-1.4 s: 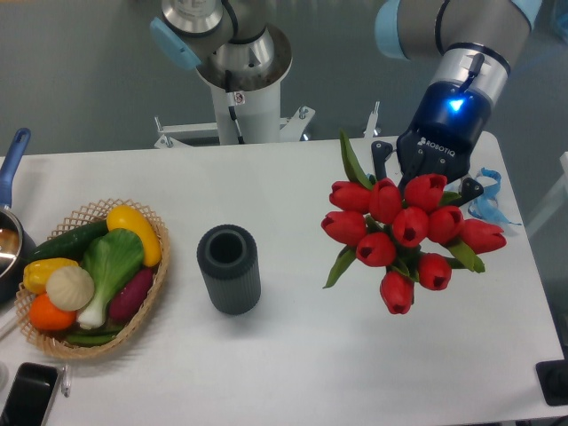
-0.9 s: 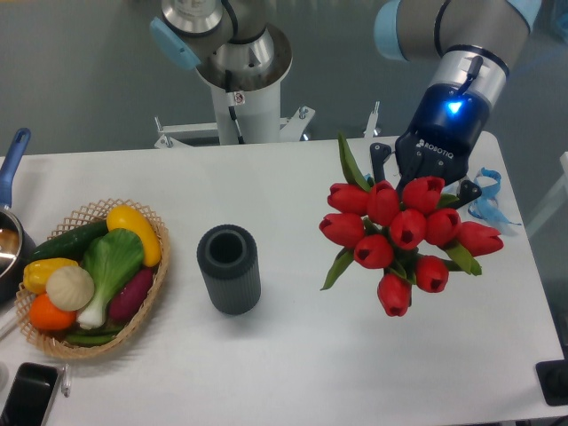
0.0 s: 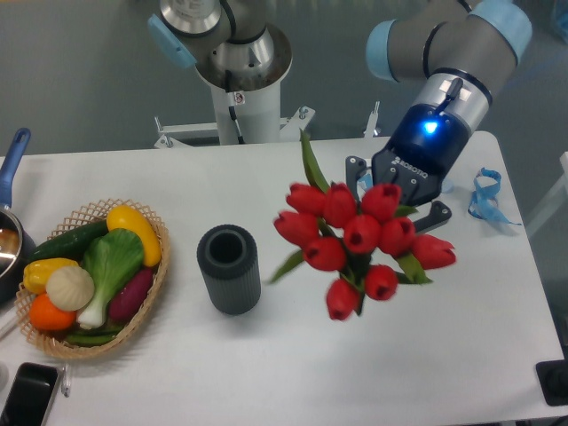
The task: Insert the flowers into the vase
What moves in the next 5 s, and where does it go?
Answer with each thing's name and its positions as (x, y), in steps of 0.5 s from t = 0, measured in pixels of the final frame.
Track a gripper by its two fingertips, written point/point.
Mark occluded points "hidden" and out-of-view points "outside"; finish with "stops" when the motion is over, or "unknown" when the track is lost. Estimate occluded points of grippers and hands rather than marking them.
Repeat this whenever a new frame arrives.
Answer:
red tulip bouquet: (359, 236) (300, 191) (238, 179) (206, 184) (197, 198) (195, 212) (207, 225) (214, 229) (218, 231) (213, 231) (211, 230)
gripper: (369, 265)/(354, 257) (303, 233)/(291, 222) (251, 216)/(241, 205) (208, 214)/(199, 203) (203, 224)/(195, 214) (205, 241)/(197, 232) (215, 246)/(207, 237) (228, 250)/(218, 239) (241, 257)/(214, 228) (257, 261)/(224, 227) (314, 242)/(275, 215)

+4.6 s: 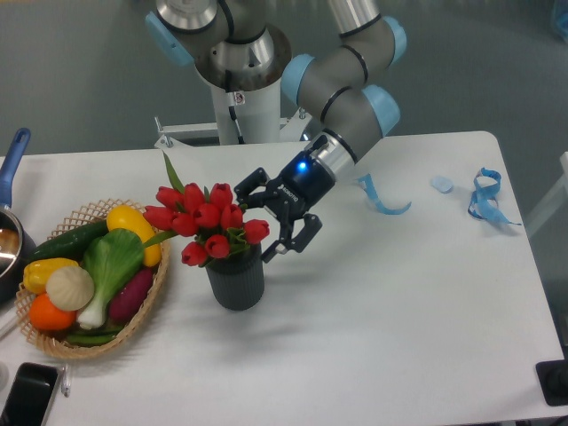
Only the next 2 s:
gripper: (260, 260)/(227, 226) (340, 230)/(298, 206) (456, 176)/(394, 169) (493, 129)/(433, 117) (524, 107)/(470, 88)

